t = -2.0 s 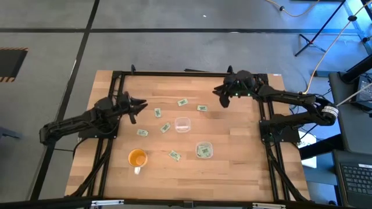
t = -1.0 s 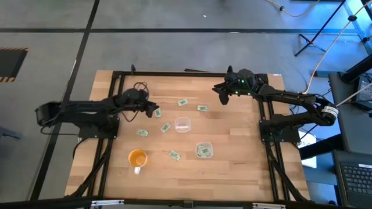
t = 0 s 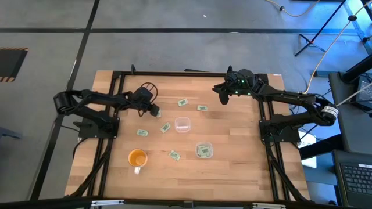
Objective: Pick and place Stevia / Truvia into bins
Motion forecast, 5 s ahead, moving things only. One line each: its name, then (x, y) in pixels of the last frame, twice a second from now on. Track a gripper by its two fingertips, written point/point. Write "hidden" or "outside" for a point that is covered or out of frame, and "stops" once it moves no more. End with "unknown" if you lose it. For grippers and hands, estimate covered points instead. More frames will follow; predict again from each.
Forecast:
green sweetener packet: (158, 113) (158, 114) (158, 116) (163, 110) (174, 114) (180, 122) (181, 123) stops
robot's left gripper: (156, 109)/(159, 111) (155, 113)/(158, 114) (155, 114)/(156, 114) (161, 107)/(161, 107) (173, 111)/(173, 111) (180, 120)/(180, 120) (180, 121)/(180, 121) (180, 121)/(180, 122) (173, 124)/(172, 127) (167, 118)/(166, 122) (168, 119)/(166, 123)

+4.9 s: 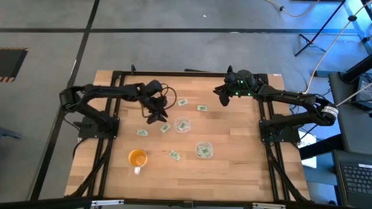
green sweetener packet: (165, 128) (165, 128) (165, 128) (165, 128) (165, 128) (164, 128) (164, 128) (167, 122) (176, 117) (180, 122) (181, 125)
robot's left gripper: (168, 118)/(166, 122) (172, 118)/(170, 122) (171, 121)/(169, 125) (170, 123)/(168, 126) (167, 124)/(166, 127) (167, 125)/(166, 126) (166, 124)/(166, 124) (169, 119)/(169, 119) (178, 111)/(178, 111) (183, 118)/(183, 118) (183, 122)/(183, 122)

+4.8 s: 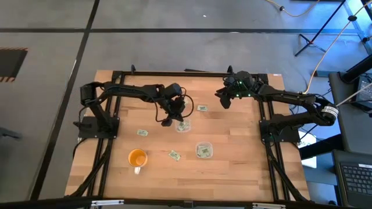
green sweetener packet: (174, 155) (174, 155) (174, 155) (174, 155) (174, 155) (174, 155) (174, 155) (174, 156) (171, 156) (175, 145) (180, 131)
robot's left gripper: (183, 121)/(183, 121) (182, 122)/(182, 122) (184, 116)/(183, 119) (178, 133)/(177, 137) (176, 143)/(175, 147) (173, 147)/(173, 151) (173, 150)/(172, 154) (172, 152)/(172, 154) (168, 153)/(168, 153) (177, 128)/(177, 128) (179, 121)/(179, 121)

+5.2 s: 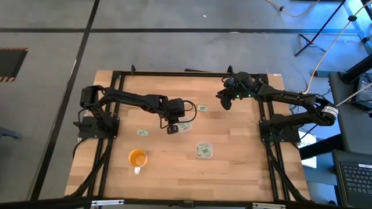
robot's left gripper: (179, 121)/(179, 121) (179, 119)/(179, 121) (176, 112)/(177, 116) (155, 119)/(156, 124) (143, 127)/(145, 131) (147, 127)/(148, 131) (147, 129)/(148, 135) (146, 131)/(147, 135) (146, 132)/(146, 135) stops

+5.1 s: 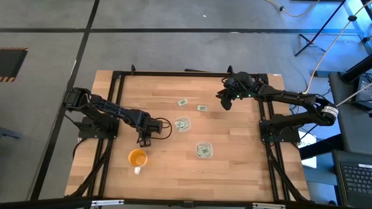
robot's left gripper: (149, 133)/(149, 134) (149, 133)/(149, 134) (149, 132)/(149, 132) (166, 126)/(166, 127) (184, 119)/(184, 120) (184, 123)/(184, 124) (186, 119)/(186, 122) (176, 96)/(176, 100) (161, 91)/(162, 95) stops
robot's right gripper: (216, 96)/(218, 93) (216, 96)/(218, 93) (216, 96)/(218, 93) (216, 96)/(217, 93) (216, 96)/(217, 93) (216, 95)/(217, 92) (215, 95)/(217, 92) (211, 99)/(211, 96) (207, 110)/(207, 106) (206, 111)/(207, 108) (206, 112)/(207, 109)

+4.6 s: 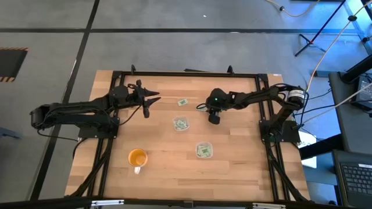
green sweetener packet: (202, 108) (202, 109) (202, 110) (202, 111) (202, 112) (202, 112) (202, 112) (202, 111) (202, 111) (202, 111) (206, 116)

